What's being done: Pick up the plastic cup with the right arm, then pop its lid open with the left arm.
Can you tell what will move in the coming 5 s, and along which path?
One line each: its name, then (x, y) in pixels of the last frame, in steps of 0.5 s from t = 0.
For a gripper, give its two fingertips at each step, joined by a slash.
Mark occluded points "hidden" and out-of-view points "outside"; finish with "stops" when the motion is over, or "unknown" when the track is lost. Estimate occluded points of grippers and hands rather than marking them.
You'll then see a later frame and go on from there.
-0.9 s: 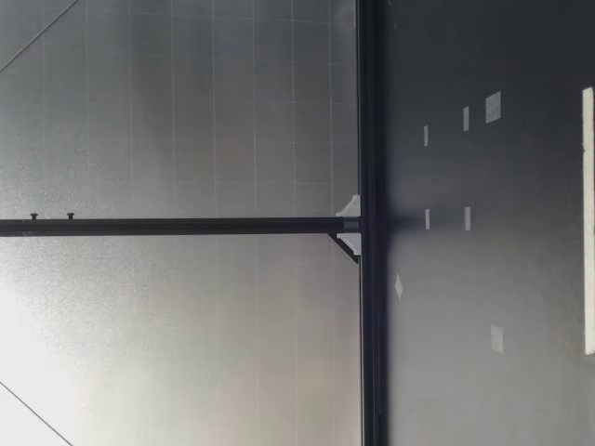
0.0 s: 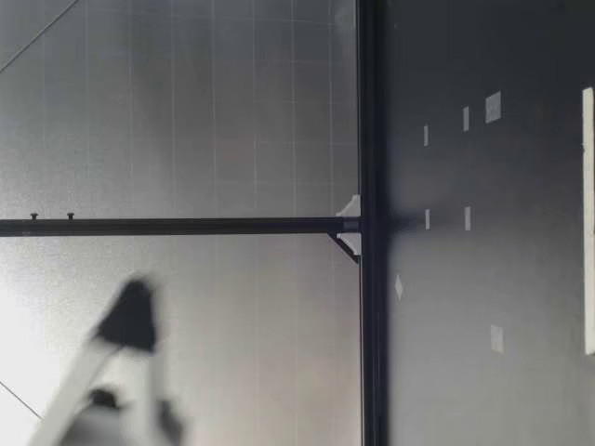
clear plastic cup: hidden hidden hidden hidden hidden hidden hidden hidden (586, 19) (401, 25) (377, 56)
clear round plastic lid: hidden hidden hidden hidden hidden hidden hidden hidden (580, 36) (374, 36) (346, 65)
left gripper: (137, 279)/(145, 280) (280, 205)/(282, 205) (423, 131)/(419, 130) (542, 71)/(533, 69) (564, 62)/(559, 61) (586, 54)/(585, 53) outside outside (565, 74)/(556, 74) (315, 138)/(386, 131) (249, 138)/(372, 133)
right gripper: outside outside outside outside outside outside outside outside outside (389, 13)/(358, 23) (412, 56)/(377, 48)

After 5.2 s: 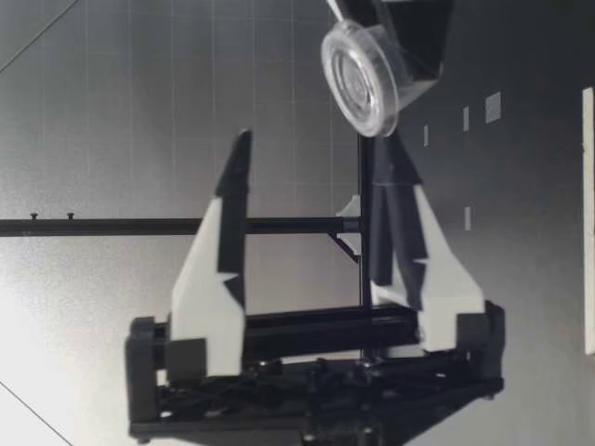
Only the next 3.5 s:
clear plastic cup: (389, 71) (502, 37) (271, 23) (223, 19) (240, 26) (249, 28) (258, 30) (260, 32)
clear round plastic lid: (358, 79) (452, 71) (558, 226) stops
left gripper: (246, 130)/(386, 126) (224, 134)/(363, 129) (262, 180)/(315, 180) (271, 221)/(276, 219) (251, 216)/(258, 209) stops
right gripper: (423, 78)/(387, 60) (554, 35)/(522, 29) (303, 35)/(318, 60) (247, 36)/(270, 66) (267, 44)/(282, 72) (277, 46)/(290, 73) (288, 46)/(299, 74) (290, 48)/(301, 75)

